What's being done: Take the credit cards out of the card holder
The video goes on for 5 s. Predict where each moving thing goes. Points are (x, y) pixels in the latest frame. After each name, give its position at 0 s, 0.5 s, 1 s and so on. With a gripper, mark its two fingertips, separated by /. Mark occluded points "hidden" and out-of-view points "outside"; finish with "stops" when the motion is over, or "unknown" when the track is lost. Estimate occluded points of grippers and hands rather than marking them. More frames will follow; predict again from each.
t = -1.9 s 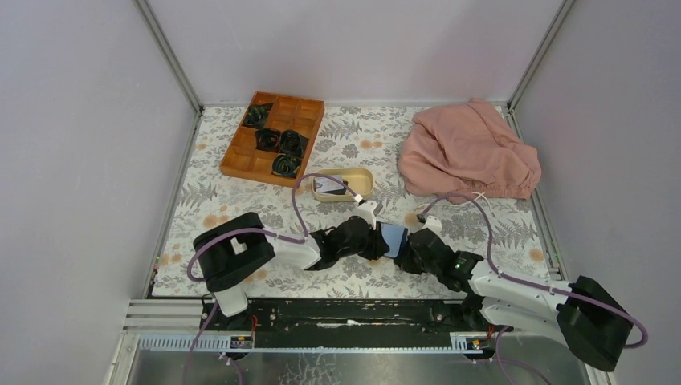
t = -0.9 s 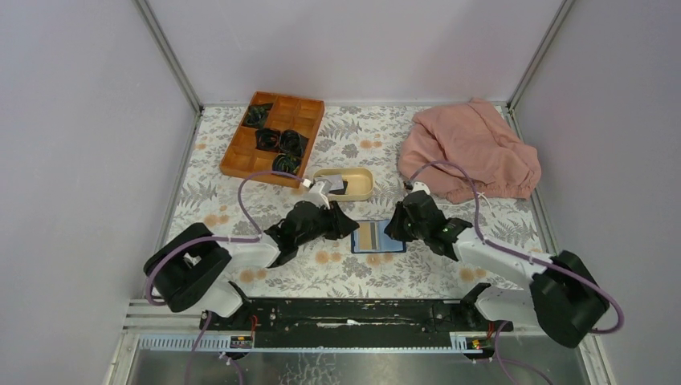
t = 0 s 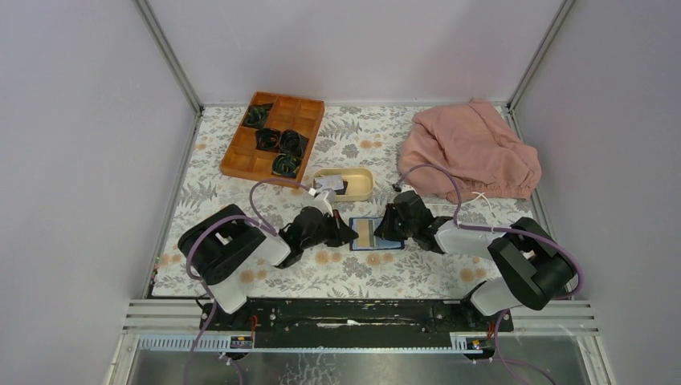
gold credit card: (365, 234) (363, 235) (362, 235) (360, 234) (358, 233) (358, 232) hidden (382, 236) (381, 236) (377, 234) (373, 233)
robot's left gripper: (358, 235)/(358, 235) (352, 236)/(353, 236) (352, 235)/(353, 235) (350, 234)/(351, 234) (350, 235)/(358, 235) (356, 233)/(360, 233) (364, 231)/(369, 231) (378, 238)/(390, 239) (375, 233)/(384, 234) (367, 234)/(377, 235) (362, 238)/(372, 238)
robot's right gripper: (376, 232)/(376, 232) (373, 234)/(373, 234) (371, 236)/(371, 236) (368, 235)/(368, 235) (367, 234)/(367, 234) (368, 236)/(370, 236) (377, 231)/(382, 231) (398, 222)/(404, 223) (395, 235)/(395, 235) (387, 235)/(387, 235) (384, 234)/(384, 234)

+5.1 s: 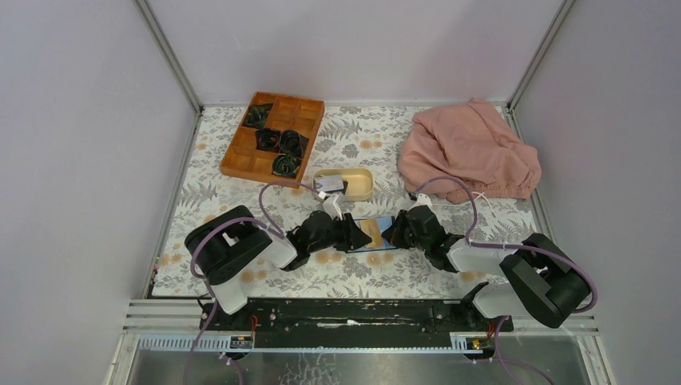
gold credit card: (371, 233) (362, 227) (350, 220) (358, 222) (360, 221) (362, 230) (357, 249) (356, 250) (356, 244) (351, 222) (340, 187)
robot's left gripper: (364, 238)/(371, 238) (367, 236)/(367, 236) (346, 230)/(346, 230) (357, 229)/(357, 229) (357, 228)/(358, 228) (353, 224)/(355, 225) (361, 229)/(361, 229) (359, 230)/(359, 230) (356, 224)/(356, 224) (330, 213)/(334, 215) (308, 209)/(315, 212)
robot's right gripper: (384, 234)/(384, 234) (382, 233)/(382, 233) (374, 239)/(379, 239) (365, 236)/(370, 235) (368, 235)/(368, 235) (370, 243)/(370, 243) (368, 258)/(368, 258) (368, 256)/(369, 251) (367, 250)/(368, 248) (364, 231)/(364, 231) (349, 188)/(349, 188)

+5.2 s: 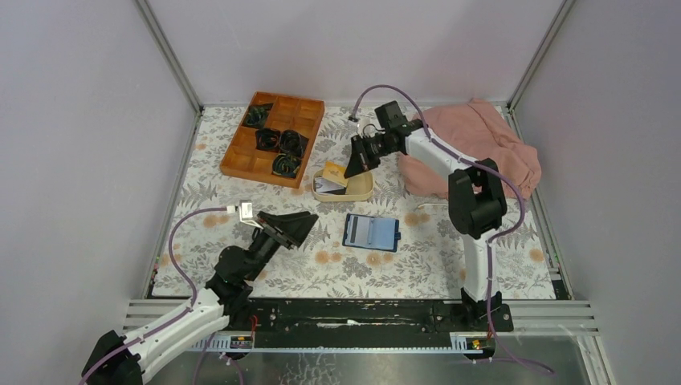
gold credit card: (335, 173) (337, 181) (335, 185) (334, 187) stops
robot's left gripper: (310, 213)/(318, 216) (312, 217)/(323, 219) (313, 216)/(324, 219) (315, 217)/(325, 219) (315, 216)/(325, 218) (314, 215)/(324, 217) (314, 215)/(324, 217) (314, 217)/(326, 219) (333, 243)/(333, 243) (351, 235)/(351, 235) (355, 237)/(355, 237)
robot's right gripper: (345, 176)/(345, 176) (346, 184)/(346, 184) (342, 185)/(345, 185) (350, 173)/(354, 172) (350, 180)/(350, 180) (353, 187)/(353, 187) (343, 189)/(343, 189) (351, 185)/(351, 185) (375, 206)/(380, 205) (375, 230)/(380, 230) (368, 235)/(376, 234)

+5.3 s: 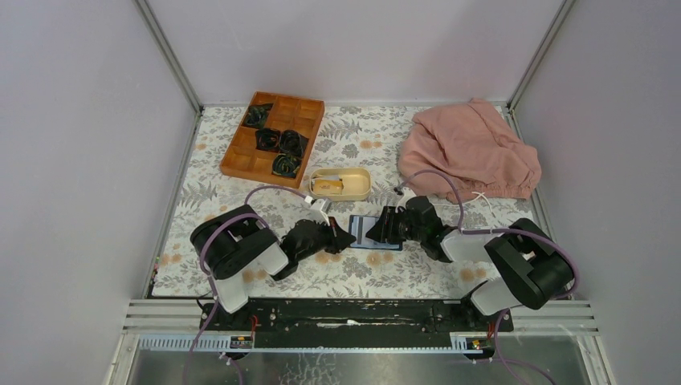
silver card with black stripe: (366, 231) (365, 231) (364, 231) (367, 229) (371, 227) (381, 225) (379, 239) (380, 252) (379, 251) (378, 243) (376, 234)
robot's left gripper: (355, 239)/(355, 239) (356, 239)/(356, 239) (355, 240)/(355, 240) (353, 243)/(353, 243) (354, 243)/(354, 243) (351, 243)/(359, 244) (366, 237)/(370, 244) (371, 237)/(374, 243) (369, 236)/(372, 241) (371, 243)/(371, 243) (367, 238)/(367, 238)
robot's right gripper: (366, 234)/(374, 234) (363, 234)/(369, 233) (358, 239)/(364, 239) (366, 235)/(370, 236) (374, 234)/(374, 234) (387, 228)/(387, 228) (385, 249)/(385, 249) (386, 257)/(386, 257) (387, 259)/(387, 259) (385, 260)/(385, 260) (385, 252)/(390, 246)

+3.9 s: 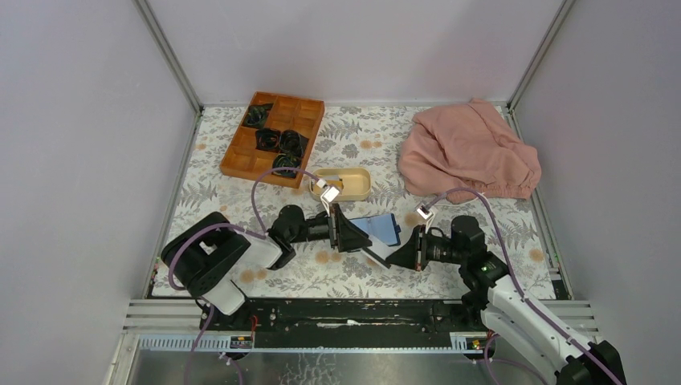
silver card with black stripe: (379, 252) (378, 244) (377, 235) (377, 228) (378, 228) (372, 211) (345, 171) (334, 178) (327, 178) stops
robot's left gripper: (369, 236)/(372, 241) (371, 242)/(371, 242) (367, 241)/(367, 241) (365, 219)/(365, 219) (368, 218)/(368, 218) (320, 200)/(325, 203) (291, 203)/(309, 200) (290, 209)/(311, 208) (291, 212)/(311, 210) stops
robot's right gripper: (386, 259)/(386, 259) (385, 260)/(385, 260) (385, 252)/(389, 248) (385, 242)/(389, 236) (385, 232)/(385, 232) (380, 213)/(380, 213) (345, 167)/(345, 167) (336, 180)/(336, 180) (326, 176)/(327, 176) (332, 176)/(337, 176) (341, 174)/(342, 174)

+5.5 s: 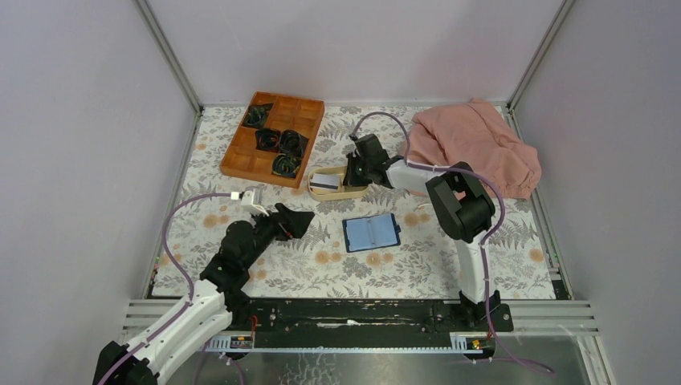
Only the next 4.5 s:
robot's left gripper: (294, 213)/(314, 213) (292, 214)/(313, 213) (300, 203)/(320, 201) (309, 174)/(321, 172) (303, 189)/(315, 186) (308, 191)/(309, 191) (305, 197)/(307, 196) (298, 201)/(318, 191) (287, 206)/(312, 198) (278, 223)/(303, 215)
robot's right gripper: (343, 182)/(343, 182) (347, 175)/(347, 175) (369, 174)/(376, 173) (381, 192)/(384, 191) (384, 199)/(386, 199) (383, 203)/(385, 203) (369, 204)/(370, 204) (367, 207)/(369, 207) (387, 216)/(405, 214) (398, 226)/(422, 223)

